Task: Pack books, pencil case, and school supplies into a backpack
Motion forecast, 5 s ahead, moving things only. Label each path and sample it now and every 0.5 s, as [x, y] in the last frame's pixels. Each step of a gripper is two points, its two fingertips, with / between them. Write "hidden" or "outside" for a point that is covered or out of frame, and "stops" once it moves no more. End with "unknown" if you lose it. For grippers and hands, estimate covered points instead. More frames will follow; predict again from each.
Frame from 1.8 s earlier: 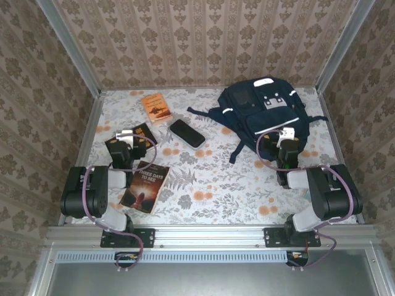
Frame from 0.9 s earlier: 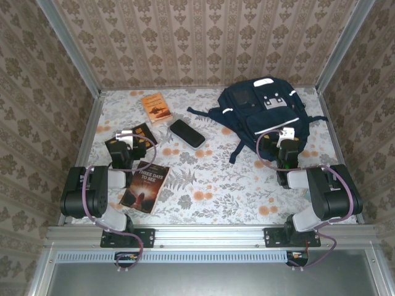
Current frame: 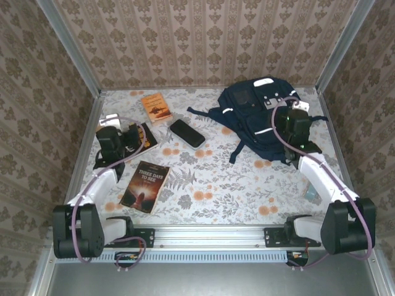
navy blue backpack: [264, 117] [264, 117] [239, 128] [225, 138] [222, 140] [218, 139] [212, 138] [209, 138] [209, 137] [208, 136] [207, 134]
black book with yellow title: [131, 144] [131, 144] [131, 144] [131, 144] [131, 144] [129, 144] [126, 144] [125, 144] stops
black pencil case: [187, 134] [187, 134] [177, 133] [169, 136] [167, 136] [165, 137] [161, 137] [159, 138] stops
left gripper: [135, 126]/[139, 137] [137, 123]/[141, 136] [157, 129]/[160, 140] [176, 131]/[176, 144] [209, 140]/[206, 150] [223, 146]/[218, 154] [232, 152]/[224, 157] [237, 157]/[229, 160] [236, 163]/[230, 164] [234, 162]/[231, 162] [230, 154]/[227, 154]
right gripper: [278, 117]/[275, 128] [252, 117]/[252, 125] [209, 128]/[208, 134] [224, 120]/[221, 130] [240, 131]/[238, 140] [250, 136]/[247, 145] [258, 138]/[255, 147] [265, 138]/[260, 147] [267, 137]/[263, 146] [262, 139]/[258, 148] [251, 141]/[249, 150]

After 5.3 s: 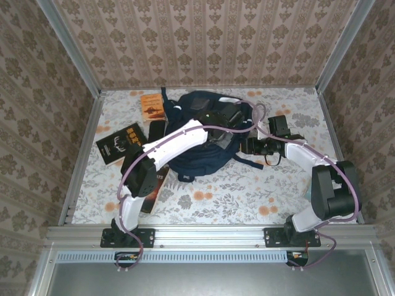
navy blue backpack: [206, 132] [202, 130] [199, 128] [199, 128] [199, 128] [202, 129] [206, 129] [211, 129] [213, 129] [215, 128] [217, 127]
left gripper: [225, 147]/[222, 146] [220, 143]/[217, 142] [209, 136]/[206, 135] [206, 134]/[203, 134] [206, 133]/[202, 133] [214, 134]/[208, 135] [215, 139]/[209, 142] [217, 144]/[210, 149] [218, 146]/[211, 151] [217, 144]/[212, 147] [217, 141]/[212, 144]
right gripper: [242, 141]/[242, 152] [238, 144]/[242, 154] [235, 149]/[239, 158] [228, 143]/[233, 152] [230, 141]/[235, 150] [223, 158]/[227, 167] [231, 153]/[235, 161] [240, 147]/[242, 155] [245, 144]/[247, 152] [246, 144]/[248, 152] [243, 147]/[244, 154]

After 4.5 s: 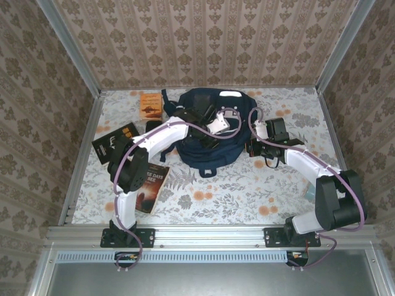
navy blue backpack: [215, 128] [217, 127] [219, 127] [217, 126] [215, 127] [210, 125] [205, 123] stops
left gripper: [217, 144]/[212, 147] [217, 141]/[212, 144] [216, 138]/[212, 141] [215, 137]/[211, 140] [216, 138]/[212, 142] [217, 144]/[214, 151] [219, 151]/[217, 161] [222, 152]/[219, 159] [220, 152]/[218, 158] [215, 153]/[213, 159] [210, 154]/[209, 160]
right gripper: [246, 144]/[248, 152] [243, 147]/[244, 154] [241, 149]/[240, 156] [245, 140]/[242, 149] [243, 135]/[241, 141] [235, 132]/[233, 138] [226, 130]/[224, 134] [226, 131]/[224, 135] [226, 132]/[225, 136] [227, 133]/[225, 138] [228, 135]/[226, 140]

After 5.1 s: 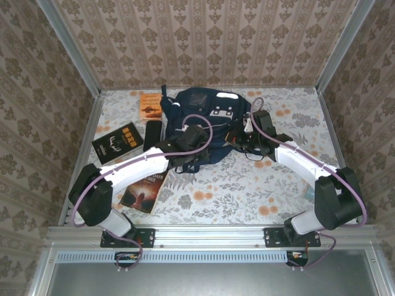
navy blue backpack: [207, 125] [213, 126] [219, 128] [220, 128] [220, 128] [220, 128] [221, 129] [222, 129] [224, 131] stops
left gripper: [209, 154]/[208, 160] [203, 151]/[202, 156] [197, 147]/[196, 152] [204, 152]/[202, 157] [214, 159]/[212, 164] [217, 161]/[215, 166] [213, 160]/[210, 164] [208, 158]/[205, 163] [216, 159]/[213, 164] [220, 160]/[216, 165] [213, 159]/[211, 164]
right gripper: [228, 135]/[226, 140] [239, 135]/[237, 140] [251, 136]/[249, 141] [253, 136]/[251, 141] [252, 136]/[250, 141] [252, 136]/[250, 141] [254, 136]/[252, 141] [256, 136]/[254, 141] [244, 140]/[249, 150] [234, 145]/[244, 157] [231, 147]/[238, 157]

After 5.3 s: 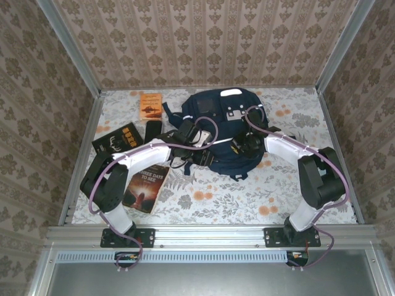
navy blue backpack: [224, 130] [223, 131] [223, 131] [223, 131] [223, 131] [224, 131] [228, 133] [231, 134] stops
left gripper: [214, 158]/[211, 163] [217, 160]/[215, 164] [218, 160]/[216, 163] [217, 160]/[215, 164] [217, 161]/[215, 165] [215, 162]/[213, 165] [212, 161]/[209, 165] [208, 161]/[206, 165] [212, 163]/[209, 167] [216, 165]/[213, 169] [220, 167]/[217, 171]
right gripper: [231, 146]/[235, 151] [231, 141]/[234, 146] [230, 137]/[233, 142] [230, 136]/[233, 141] [230, 136]/[233, 141] [231, 136]/[234, 140] [235, 138]/[238, 143] [240, 141]/[243, 146] stops

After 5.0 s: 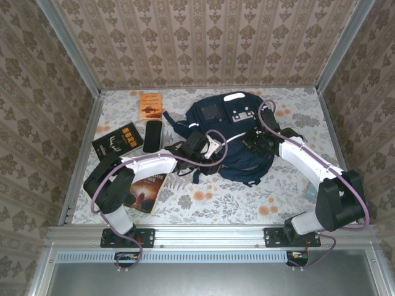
navy blue backpack: [232, 134] [232, 134] [233, 134] [238, 133] [239, 131] stops
Three Days to See book: [146, 187] [146, 187] [146, 187] [146, 187] [146, 187] [146, 187] [149, 186] [180, 177] [180, 177] [180, 177] [183, 176]
left gripper: [220, 167]/[217, 171] [220, 170]/[217, 174] [218, 169]/[215, 173] [209, 159]/[206, 164] [197, 148]/[195, 155] [173, 153]/[172, 163] [171, 169]/[168, 177] [194, 152]/[198, 159] [167, 160]/[170, 168] [167, 166]/[170, 175] [171, 168]/[173, 176]
right gripper: [243, 141]/[246, 145] [242, 139]/[245, 144] [242, 139]/[245, 143] [243, 138]/[246, 142] [242, 136]/[245, 141] [232, 129]/[247, 143] [228, 126]/[225, 136] [218, 136]/[215, 147] [196, 157]/[194, 170] [187, 155]/[186, 168] [191, 153]/[190, 165]

